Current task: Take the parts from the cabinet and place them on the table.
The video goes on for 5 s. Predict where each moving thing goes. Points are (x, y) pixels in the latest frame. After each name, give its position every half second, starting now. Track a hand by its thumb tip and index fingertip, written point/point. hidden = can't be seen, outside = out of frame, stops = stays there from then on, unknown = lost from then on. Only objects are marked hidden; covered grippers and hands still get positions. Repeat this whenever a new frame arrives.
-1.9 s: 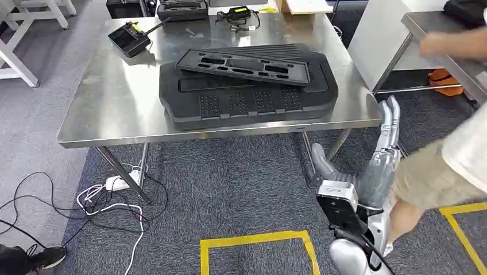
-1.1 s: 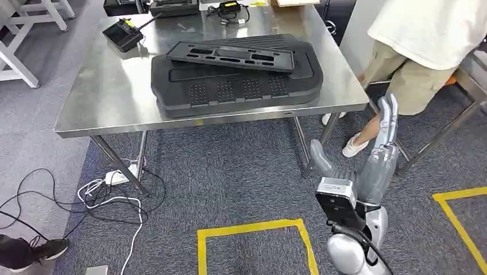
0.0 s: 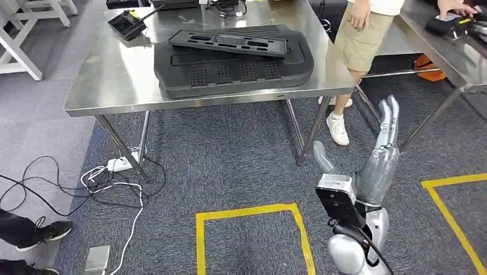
right robot hand: (317, 142)/(383, 100) (324, 144)/(393, 103) (317, 141)/(384, 100) (331, 147)/(391, 101) (346, 153)/(397, 103) (355, 155)/(401, 104) (359, 156)/(403, 104) (363, 156)/(406, 105) (333, 148)/(395, 104) (328, 146)/(397, 106) (328, 146)/(397, 106)
left hand of person in white shirt: (368, 24)/(361, 30) (371, 13)/(364, 18) (363, 15)/(356, 21) (362, 12)/(356, 17) (362, 8)/(355, 13) outside outside outside outside outside outside
right hand of person in white shirt: (443, 18)/(470, 14) (445, 9)/(467, 5) (432, 9)/(454, 6) outside outside outside outside outside outside outside outside
hand of person in navy shirt: outside outside outside outside outside outside outside (8, 88)/(9, 84) (15, 78)/(17, 75) (47, 64)/(49, 61) (90, 51)/(93, 49)

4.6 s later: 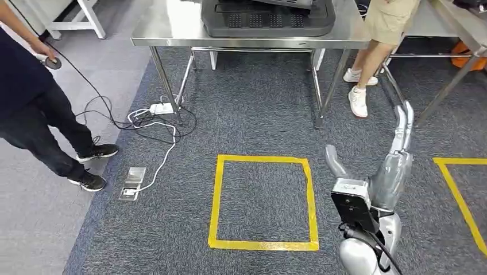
right robot hand: (329, 146)/(398, 106) (328, 146)/(396, 106) (328, 145)/(394, 105) (327, 145)/(394, 104) (328, 143)/(395, 102) (328, 141)/(396, 101) (339, 148)/(410, 109) (330, 144)/(398, 103) (338, 149)/(409, 110) (334, 145)/(402, 106) (343, 145)/(412, 106)
hand of person in navy shirt: (55, 61)/(57, 58) (99, 49)/(102, 47) (143, 36)/(146, 37) (187, 28)/(191, 30) (233, 25)/(236, 27) (277, 24)/(280, 25) (326, 32)/(331, 34) (364, 43)/(369, 44) (428, 65)/(433, 68) (459, 78)/(464, 81) outside

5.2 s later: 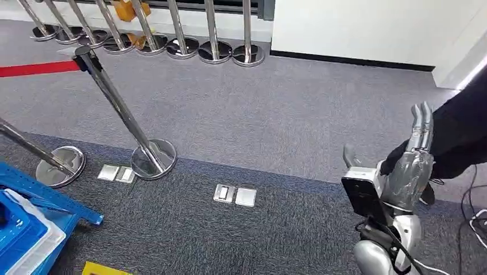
right robot hand: (347, 145)/(415, 106) (348, 144)/(415, 104) (349, 142)/(415, 103) (352, 143)/(417, 104) (360, 149)/(426, 113) (369, 156)/(434, 122) (375, 170)/(436, 141) (369, 215)/(415, 199) (354, 251)/(394, 247) (337, 264)/(371, 265) outside

